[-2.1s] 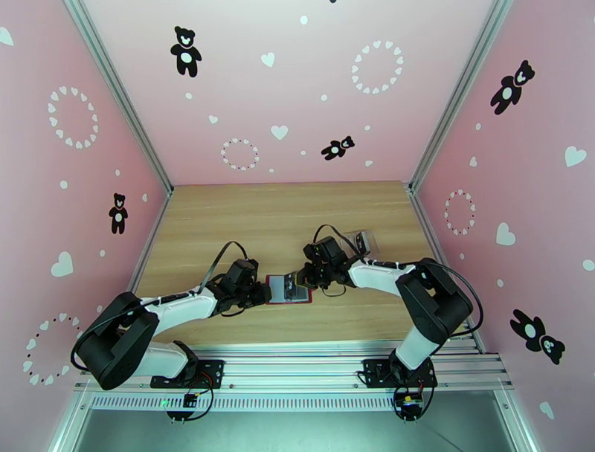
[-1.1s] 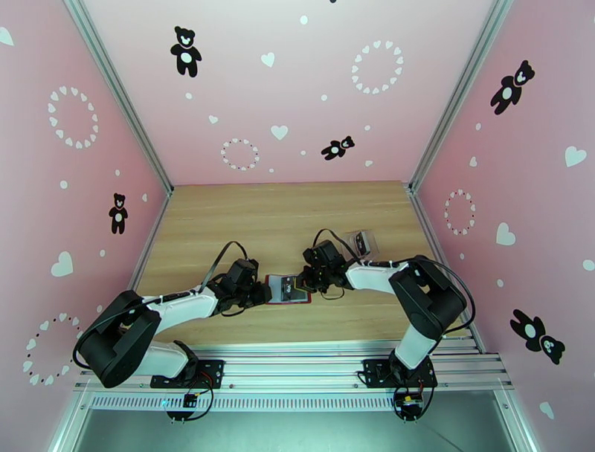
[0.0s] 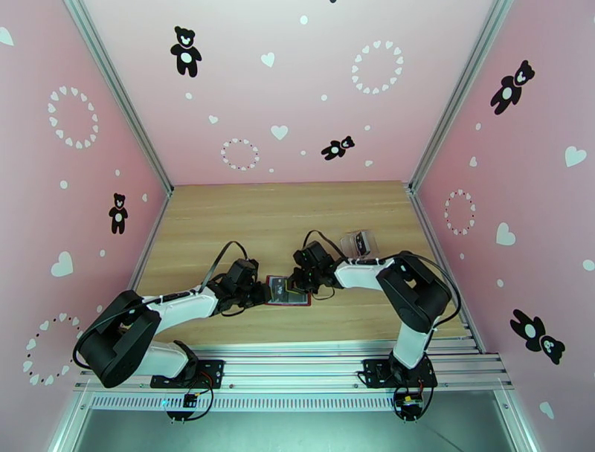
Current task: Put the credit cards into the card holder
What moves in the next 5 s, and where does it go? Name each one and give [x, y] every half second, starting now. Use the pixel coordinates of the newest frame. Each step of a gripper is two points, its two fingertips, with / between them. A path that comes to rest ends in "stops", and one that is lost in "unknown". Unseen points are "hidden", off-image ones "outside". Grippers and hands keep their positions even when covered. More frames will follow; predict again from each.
red card holder: [288, 290] [287, 291] [287, 291] [287, 291] [287, 291] [287, 291] [287, 291] [288, 291] [292, 289] [301, 288] [309, 286]
left gripper: [271, 297]/[271, 292] [270, 297]/[270, 292] [266, 297]/[266, 292] [263, 297]/[263, 292] [263, 297]/[263, 292] [263, 297]/[263, 292] [265, 297]/[265, 291] [271, 296]/[272, 286] [280, 291]/[283, 280] [290, 288]/[294, 279] [305, 289]/[309, 280]
right gripper: [286, 287]/[286, 283] [283, 288]/[283, 284] [294, 290]/[294, 285] [304, 292]/[304, 286] [302, 288]/[301, 283] [302, 288]/[301, 284] [302, 290]/[301, 286] [302, 292]/[301, 287] [302, 291]/[301, 287] [310, 292]/[309, 287] [322, 290]/[321, 285]

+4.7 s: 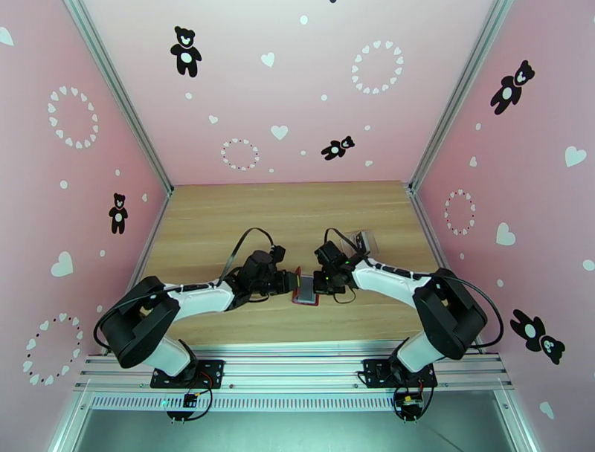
left gripper: [295, 288]/[298, 279] [311, 290]/[316, 281] [313, 292]/[317, 284] [314, 293]/[317, 286] [308, 294]/[311, 288] stops
right gripper: [315, 292]/[314, 287] [326, 288]/[326, 283] [324, 288]/[324, 281] [323, 287]/[322, 280] [319, 286]/[318, 279] [316, 284]/[315, 277] stops

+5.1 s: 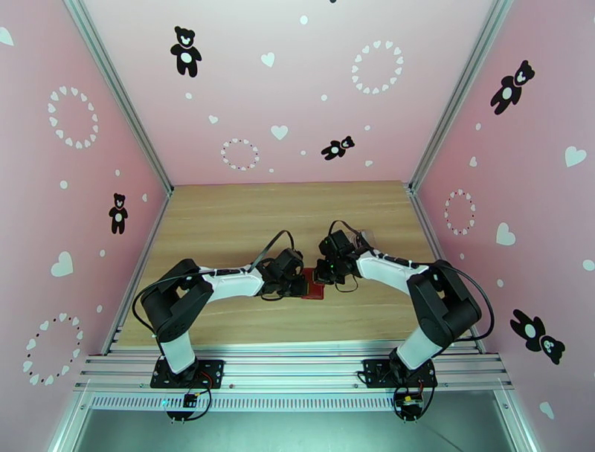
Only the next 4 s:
left gripper: [307, 292]/[309, 286] [307, 292]/[309, 286] [307, 292]/[309, 286] [307, 292]/[308, 285] [305, 291]/[306, 280] [259, 276]/[241, 275] [213, 259]/[177, 268] [216, 248]/[178, 256] [218, 239]/[179, 246]
right gripper: [314, 281]/[313, 275] [314, 281]/[313, 275] [314, 281]/[313, 276] [313, 281]/[312, 275] [310, 279]/[308, 270] [334, 267]/[351, 261] [359, 255]/[396, 252] [361, 249]/[399, 247] [363, 245]/[402, 244]

